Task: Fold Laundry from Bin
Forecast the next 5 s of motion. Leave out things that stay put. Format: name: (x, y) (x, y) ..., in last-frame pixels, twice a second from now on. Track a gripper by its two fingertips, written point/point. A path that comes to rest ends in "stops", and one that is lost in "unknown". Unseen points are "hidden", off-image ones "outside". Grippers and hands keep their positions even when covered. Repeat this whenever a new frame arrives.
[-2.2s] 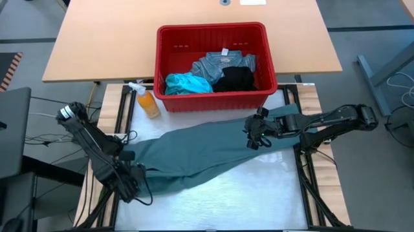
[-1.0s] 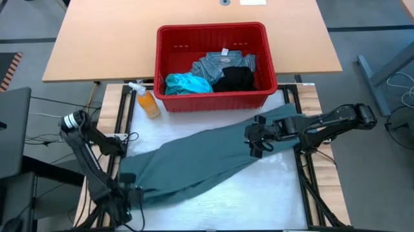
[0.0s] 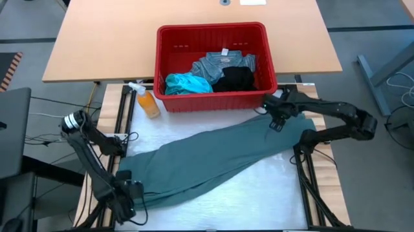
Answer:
robot's left gripper: (128, 191)/(127, 200) (151, 174)/(150, 183) (151, 171)/(151, 179) (150, 171)/(150, 179) (149, 172)/(149, 180) (148, 172)/(148, 180) (147, 177)/(147, 185) (143, 173)/(143, 182) (175, 184)/(174, 193) (175, 187)/(174, 195) (173, 189)/(173, 193)
robot's right gripper: (281, 120)/(285, 112) (278, 119)/(280, 111) (277, 122)/(279, 115) (278, 113)/(279, 112) (274, 104)/(274, 103) (266, 109)/(266, 107) (275, 109)/(278, 103) (248, 142)/(249, 136) (232, 162)/(231, 156) (228, 166)/(228, 160) (228, 166)/(228, 161)

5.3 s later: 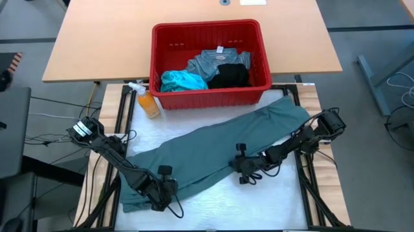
robot's left gripper: (171, 190)/(171, 190) (168, 186)/(168, 186) (164, 194)/(164, 194) (165, 201)/(165, 202) (159, 207)/(158, 213) (168, 196)/(167, 202) (195, 167)/(195, 173) (192, 164)/(193, 169) (188, 164)/(188, 169) (179, 166)/(180, 172) (179, 168)/(180, 173)
robot's right gripper: (229, 165)/(229, 163) (226, 164)/(226, 163) (227, 172)/(227, 171) (231, 172)/(231, 168) (238, 171)/(236, 166) (244, 149)/(244, 144) (248, 129)/(250, 125) (248, 115)/(251, 112) (252, 115)/(256, 112) (260, 118)/(264, 115) (263, 113)/(267, 111)

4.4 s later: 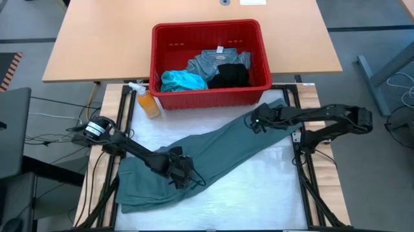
robot's left gripper: (182, 165)/(183, 170) (179, 168)/(180, 173) (187, 163)/(188, 169) (195, 167)/(195, 173) (194, 176)/(195, 182) (200, 185)/(200, 190) (203, 165)/(203, 171) (205, 144)/(206, 151) (201, 132)/(204, 140) (208, 138)/(209, 146) (205, 141)/(206, 144)
robot's right gripper: (261, 118)/(265, 115) (262, 115)/(266, 112) (260, 121)/(264, 117) (260, 146)/(263, 142) (261, 143)/(265, 139) (270, 138)/(274, 135) (254, 150)/(256, 146) (230, 180)/(228, 173) (220, 183)/(216, 175) (224, 181)/(221, 172) (216, 179)/(214, 170)

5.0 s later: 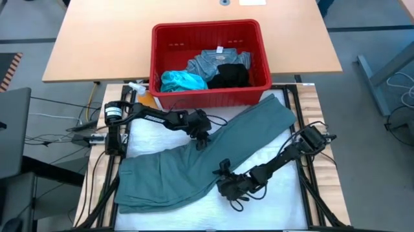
teal green trousers: (200, 159) (200, 160) (200, 157) (207, 148) (214, 139) (224, 140) (230, 144) (233, 148) stops
robot's left gripper: (205, 141)/(206, 144) (205, 146)/(205, 146) (209, 129)/(209, 129) (194, 107)/(194, 107) (195, 91)/(195, 91) (199, 99)/(199, 99) (182, 104)/(183, 112) (195, 112)/(195, 117) (212, 123)/(210, 126) (229, 121)/(227, 128) (234, 115)/(233, 118)
robot's right gripper: (216, 179)/(214, 170) (222, 168)/(222, 167) (225, 154)/(225, 154) (230, 140)/(231, 139) (238, 126)/(238, 125) (251, 121)/(252, 120) (249, 124)/(249, 122) (248, 123)/(249, 122) stops

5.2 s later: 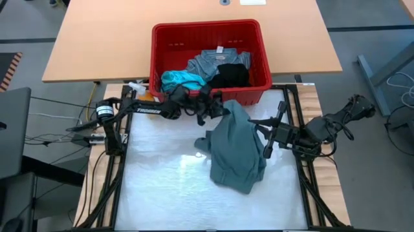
teal green trousers: (234, 149) (230, 137) (223, 127) (222, 138) (214, 166) (216, 167) (217, 169) (219, 170) (225, 161) (232, 151) (238, 141)
robot's left gripper: (231, 111)/(230, 111) (204, 107)/(204, 107) (198, 89)/(198, 89) (194, 112)/(194, 112) (188, 124)/(188, 124) (189, 84)/(189, 84) (190, 171)/(190, 171) (199, 159)/(199, 159) (210, 133)/(210, 133) (224, 134)/(224, 134) (232, 115)/(232, 115)
robot's right gripper: (249, 121)/(249, 120) (259, 108)/(260, 106) (256, 102)/(257, 101) (249, 121)/(250, 119) (234, 119)/(235, 117) (231, 80)/(232, 78) (229, 175)/(229, 174) (234, 161)/(234, 160) (248, 145)/(249, 144) (251, 146)/(251, 145) (266, 122)/(267, 121)

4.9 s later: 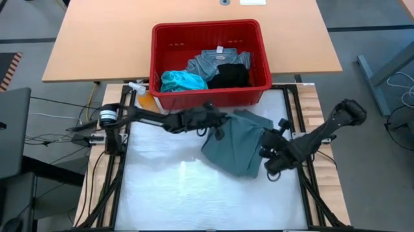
teal green trousers: (237, 143) (243, 132) (244, 129) (245, 128) (246, 128) (246, 128) (246, 128) (246, 128) (246, 128) (238, 137) (237, 164)
robot's left gripper: (230, 117)/(230, 117) (233, 105)/(233, 105) (231, 106)/(232, 106) (229, 104)/(232, 110) (231, 128)/(233, 133) (230, 128)/(233, 132) (231, 130)/(234, 134) (233, 132)/(235, 136) (225, 130)/(227, 135) (220, 132)/(222, 136) (218, 143)/(220, 148)
robot's right gripper: (264, 127)/(265, 126) (265, 106)/(266, 105) (265, 99)/(266, 98) (266, 99)/(269, 94) (268, 101)/(272, 93) (267, 103)/(271, 95) (267, 108)/(271, 99) (250, 116)/(252, 114) (250, 113)/(251, 113) (241, 131)/(241, 131) (230, 152)/(230, 151)

